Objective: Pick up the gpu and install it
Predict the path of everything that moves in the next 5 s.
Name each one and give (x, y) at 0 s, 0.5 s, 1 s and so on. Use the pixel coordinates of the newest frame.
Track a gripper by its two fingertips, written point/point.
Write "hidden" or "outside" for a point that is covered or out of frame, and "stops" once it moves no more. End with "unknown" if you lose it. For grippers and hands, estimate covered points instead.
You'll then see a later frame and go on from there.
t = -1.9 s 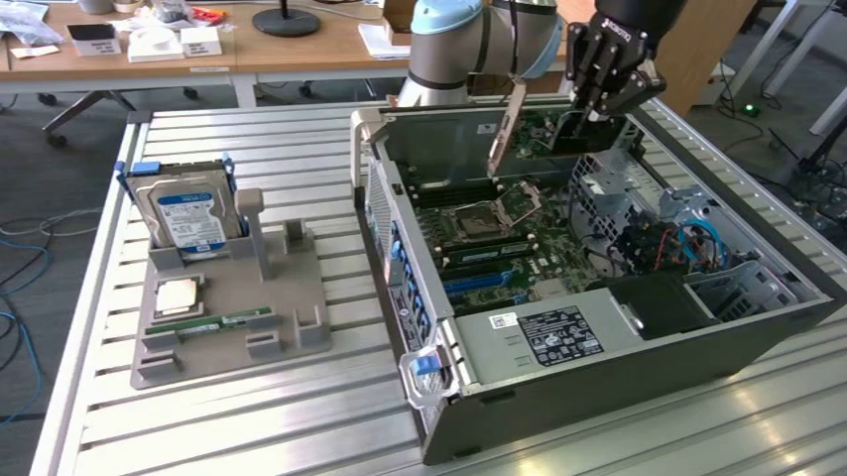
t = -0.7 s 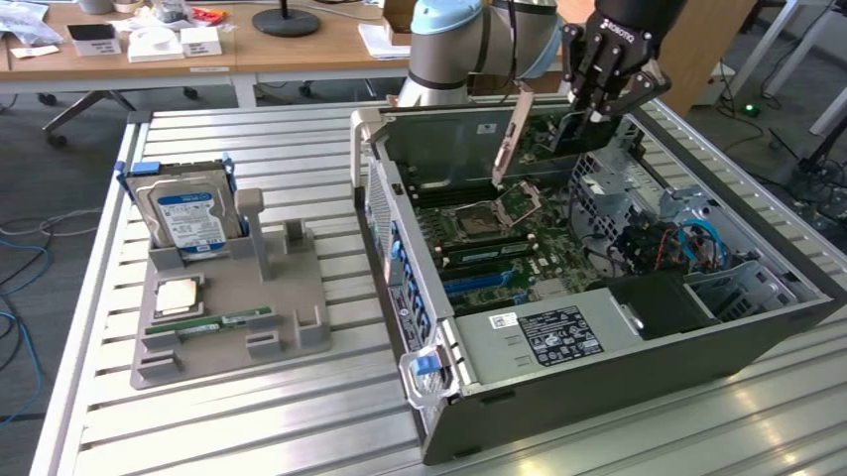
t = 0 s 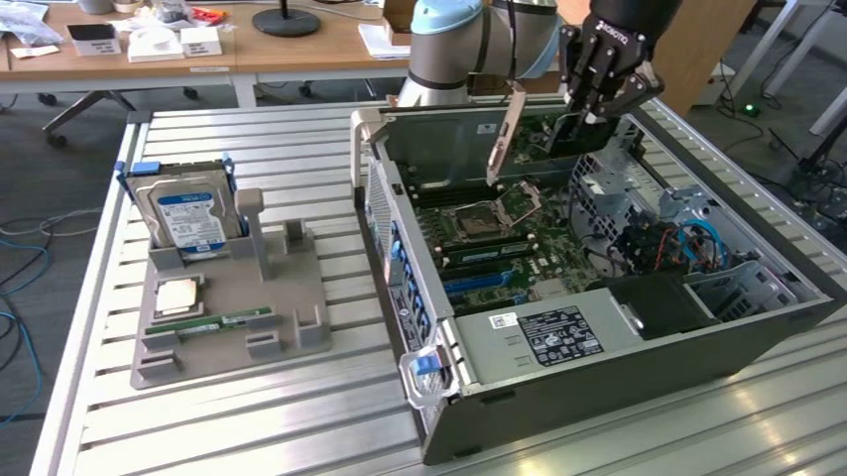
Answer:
graphics card: (553, 132) (550, 133) (547, 135) (545, 138) (545, 138) (547, 139) (548, 142) (547, 145) (546, 148) stops
gripper: (568, 127)/(577, 136) (567, 129)/(575, 138) (564, 132)/(571, 141) (561, 135)/(568, 144) (561, 135)/(568, 144) (563, 136)/(571, 144) (563, 137)/(571, 146) (562, 140)/(570, 149) (563, 145)/(570, 154) (563, 145)/(570, 154) (560, 151)/(567, 160)

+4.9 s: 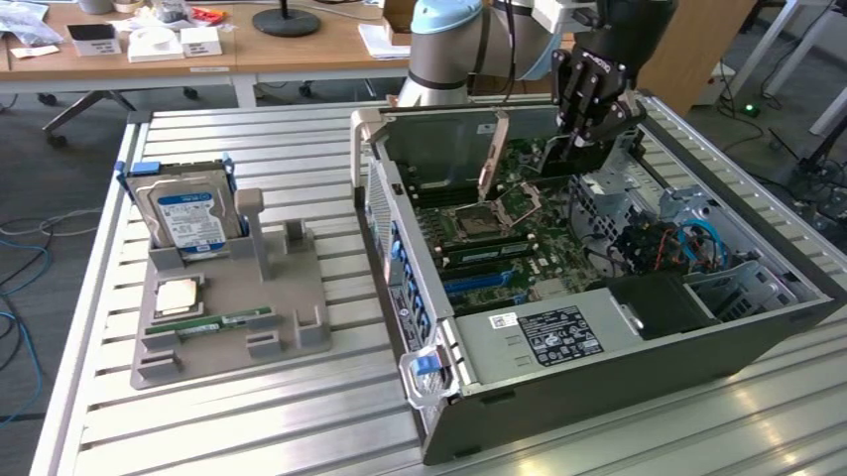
graphics card: (544, 153) (542, 158) (539, 162) (537, 166) (535, 169) (535, 171) (534, 172) (533, 173) (533, 174) stops
gripper: (560, 150)/(568, 159) (557, 155)/(564, 164) (555, 158)/(562, 167) (552, 162)/(559, 171) (551, 164)/(558, 173) (551, 166)/(557, 175) (549, 169)/(556, 178) (549, 169)/(556, 178) (549, 169)/(556, 178) stops

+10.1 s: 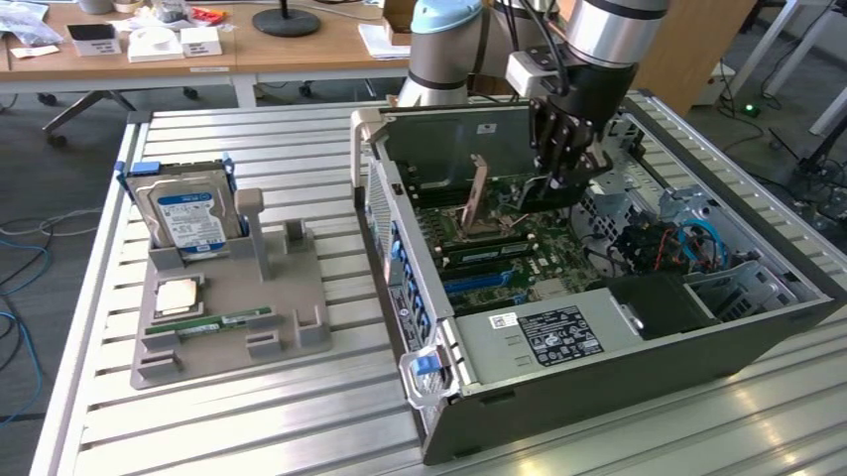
graphics card: (521, 193) (521, 195) (520, 197) (519, 200) (517, 203) (516, 206) stops
gripper: (540, 187)/(546, 196) (539, 189)/(545, 198) (538, 191)/(544, 200) (537, 194)/(543, 203) (535, 198)/(541, 207) (534, 200)/(541, 209) (534, 201)/(540, 210) stops

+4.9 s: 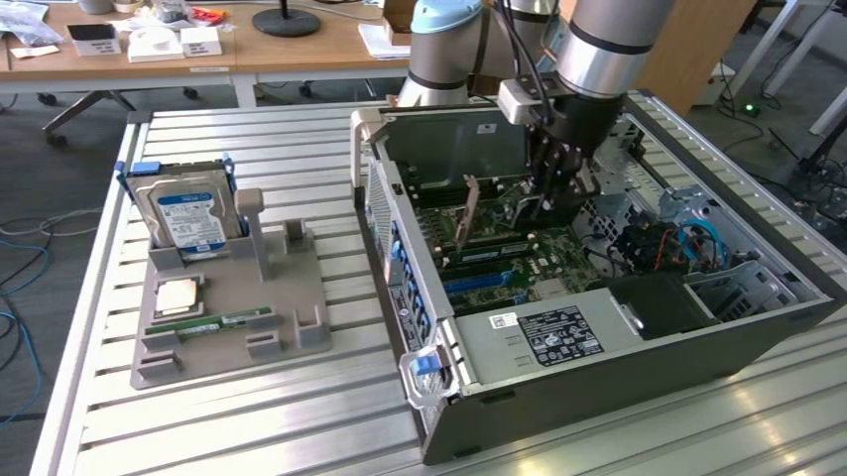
graphics card: (515, 210) (515, 213) (516, 216) (513, 220) (511, 225) (508, 228) (505, 230) (502, 231) stops
gripper: (534, 206)/(540, 216) (535, 208)/(540, 217) (535, 212)/(541, 222) (533, 217)/(538, 227) (531, 220)/(537, 230) (529, 223)/(535, 233) (526, 225)/(531, 235) stops

